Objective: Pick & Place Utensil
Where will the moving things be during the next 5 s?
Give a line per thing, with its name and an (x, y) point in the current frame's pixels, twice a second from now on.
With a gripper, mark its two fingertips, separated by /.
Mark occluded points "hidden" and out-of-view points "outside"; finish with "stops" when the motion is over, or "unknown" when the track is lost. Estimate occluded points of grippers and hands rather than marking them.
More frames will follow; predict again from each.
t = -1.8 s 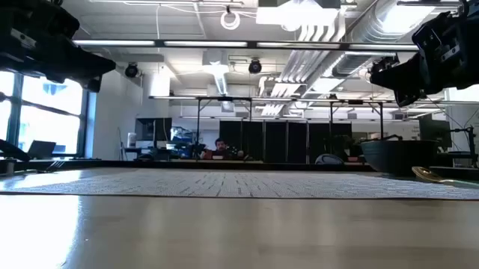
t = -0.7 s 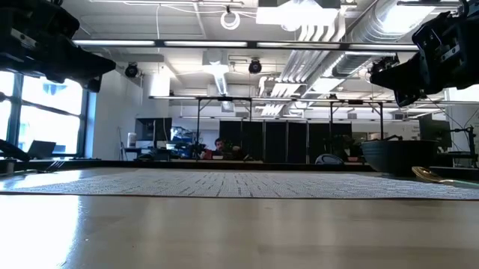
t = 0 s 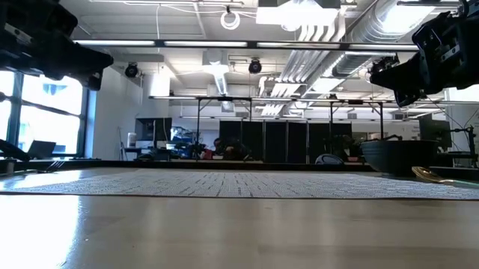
dark bowl: (399, 158) (399, 158) (399, 158) (399, 158) (399, 158) (400, 158) (403, 157) (394, 145) (340, 124) (282, 135) (255, 146)
robot's left gripper: (112, 61)/(111, 61) (114, 59)/(113, 58) (114, 58)/(114, 57) (118, 60)/(118, 59) (122, 63)/(122, 62) stops
robot's right gripper: (371, 80)/(371, 80) (370, 76)/(370, 76) (375, 40)/(375, 40) (355, 74)/(355, 74) (359, 116)/(368, 118) (366, 145)/(377, 145) (371, 150)/(376, 150) (370, 141)/(371, 141) (317, 107)/(318, 107) (253, 124)/(253, 124) (237, 133)/(237, 133)

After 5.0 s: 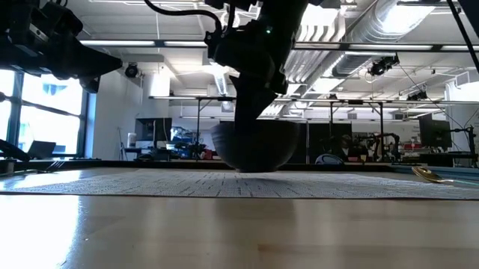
gold spoon with green handle: (451, 179) (451, 179) (451, 179) (451, 179) (451, 179) (451, 179) (450, 179) (448, 179) (440, 167) (405, 109) (334, 82)
robot's right gripper: (237, 133)/(237, 133) (239, 148)/(241, 147) (255, 79)/(264, 82) (367, 110)/(387, 112) (427, 165)/(453, 162) (453, 187)/(475, 185) (456, 189)/(465, 188) (456, 188)/(457, 188) (460, 187)/(461, 186) (424, 117)/(424, 117) (313, 75)/(314, 75)

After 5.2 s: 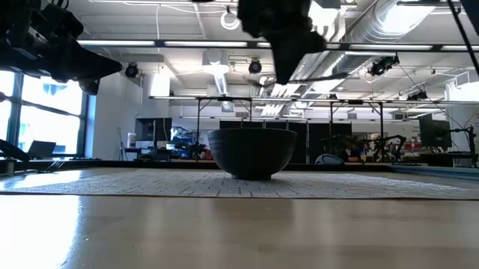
gold spoon with green handle: (296, 80) (270, 107) (267, 125) (262, 136) (262, 137) (272, 136) stops
robot's left gripper: (121, 67)/(121, 67) (121, 67)/(121, 67) (121, 68)/(121, 67) (121, 69)/(121, 68) (121, 70)/(120, 70) (121, 70)/(120, 70) (121, 71)/(120, 70) (121, 71)/(120, 70) (128, 71)/(128, 71) (120, 41)/(119, 40) (134, 47)/(134, 47)
robot's right gripper: (282, 88)/(282, 88) (260, 114)/(260, 114) (263, 137)/(263, 137) (254, 139)/(254, 139) (250, 138)/(252, 139) (247, 138)/(251, 139) (241, 96)/(244, 97) (254, 37)/(254, 38) (344, 130)/(342, 130) (292, 93)/(292, 93) (299, 66)/(299, 66)

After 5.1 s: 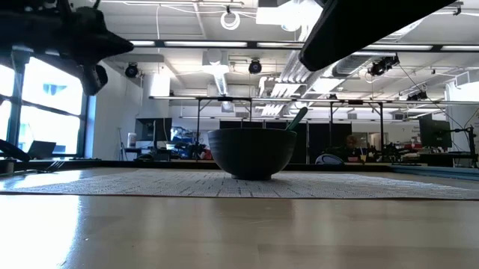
fork with dark handle: (31, 170) (31, 170) (31, 170) (31, 170) (31, 170) (34, 170) (42, 170) (64, 169) (89, 168) (92, 170) (127, 130)
robot's left gripper: (134, 48)/(134, 48) (92, 99)/(92, 99) (51, 136)/(58, 139) (46, 144)/(58, 148) (25, 168)/(40, 171) (36, 174)/(39, 175) (46, 174)/(47, 174) (91, 168)/(92, 168) (112, 165)/(113, 165) (111, 174)/(111, 174) (134, 138)/(134, 138)
robot's right gripper: (302, 65)/(302, 65) (268, 58)/(268, 58) (251, 42)/(251, 43) (253, 42)/(253, 43) (253, 42)/(253, 42) (253, 42)/(252, 42) (310, 62)/(310, 63) (329, 72)/(329, 72) (344, 70)/(343, 70) (359, 66)/(357, 66) (446, 64)/(446, 64)

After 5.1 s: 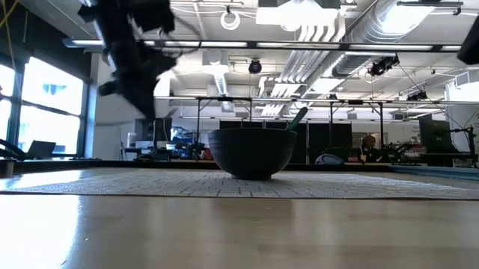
fork with dark handle: (136, 120) (193, 100) (221, 117) (229, 136) (230, 141) stops
robot's left gripper: (154, 120)/(154, 120) (222, 84)/(222, 84) (235, 133)/(235, 133) (246, 140)/(247, 140) (251, 141)/(255, 140) (235, 102)/(240, 99) outside outside outside stops
robot's right gripper: (463, 62)/(463, 62) (475, 42)/(475, 42) outside outside outside outside (470, 33)/(470, 33) (454, 6)/(440, 15) outside outside outside

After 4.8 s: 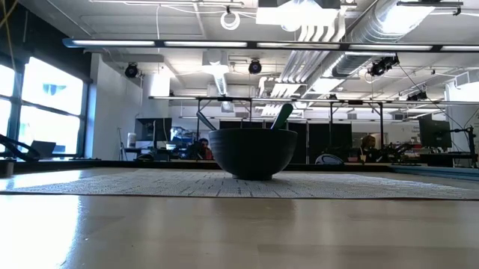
robot's left gripper: outside outside outside outside outside outside outside (25, 15)/outside outside outside outside

